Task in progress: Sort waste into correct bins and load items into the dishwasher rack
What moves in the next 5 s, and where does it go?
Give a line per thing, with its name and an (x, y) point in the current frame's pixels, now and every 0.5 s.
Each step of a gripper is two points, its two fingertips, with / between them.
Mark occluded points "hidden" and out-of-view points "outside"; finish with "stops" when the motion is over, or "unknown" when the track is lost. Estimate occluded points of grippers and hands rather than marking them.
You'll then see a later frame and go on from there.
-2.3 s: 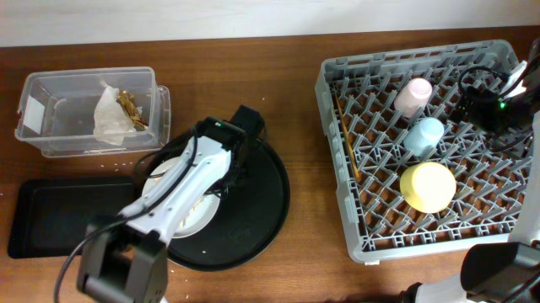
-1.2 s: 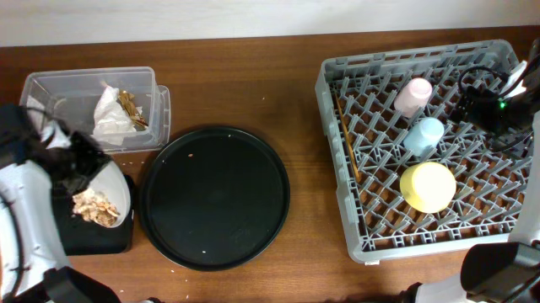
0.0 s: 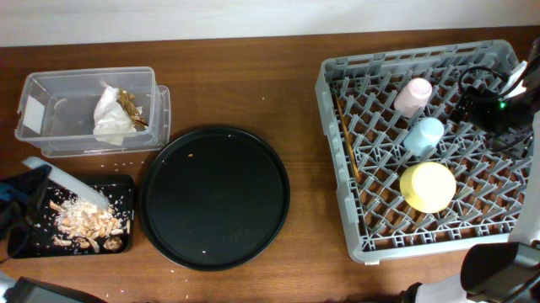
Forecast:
pale grey plate: (67, 183) (138, 186) (193, 193) (225, 206) (230, 207) (232, 207) (232, 207) (232, 207) (240, 196) (260, 169) (319, 127)
robot's left gripper: (48, 168)/(48, 168) (106, 168)/(106, 168) (221, 178)/(221, 178) (239, 191)/(256, 189) (170, 179)/(208, 163) (78, 233)/(117, 191) stops
robot's right gripper: (449, 119)/(491, 143) (449, 119)/(491, 143) (449, 119)/(491, 143) (449, 119)/(491, 143) (449, 119)/(491, 143) (403, 119)/(435, 142) (276, 167)/(316, 155) (262, 189)/(281, 184) (260, 202)/(270, 199) (270, 206)/(270, 206) (375, 123)/(375, 123)

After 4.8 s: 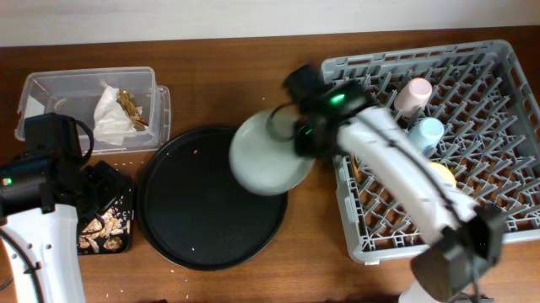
pale grey plate: (272, 152) (367, 100) (370, 94) (361, 96) (361, 96) (352, 92) stops
robot's right gripper: (316, 150)/(316, 150) (416, 107)/(416, 107) (400, 96)/(400, 96) (355, 103)/(397, 106) (424, 84)/(430, 86) (377, 98)/(382, 100) (383, 129)/(392, 130) (367, 207)/(413, 196) (366, 206)/(413, 198) (383, 185)/(434, 172) (374, 209)/(420, 198)

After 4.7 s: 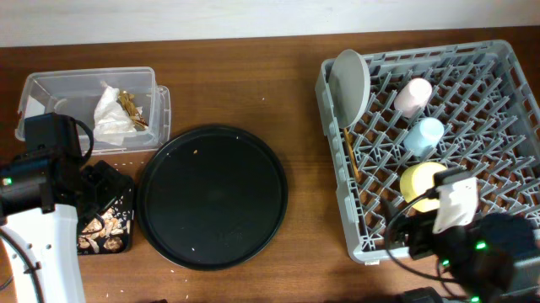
robot's left gripper: (78, 233)/(117, 191) (78, 233)/(117, 191) (78, 233)/(117, 191) (78, 233)/(117, 191) (78, 233)/(117, 191) (79, 239)/(118, 198) (116, 193)/(162, 180) (155, 187)/(200, 196) (143, 196)/(187, 196) (128, 195)/(176, 192) (128, 195)/(176, 193)
robot's right gripper: (382, 200)/(432, 184) (368, 194)/(411, 183) (381, 181)/(425, 176) (389, 181)/(434, 181) (393, 181)/(438, 182) stops

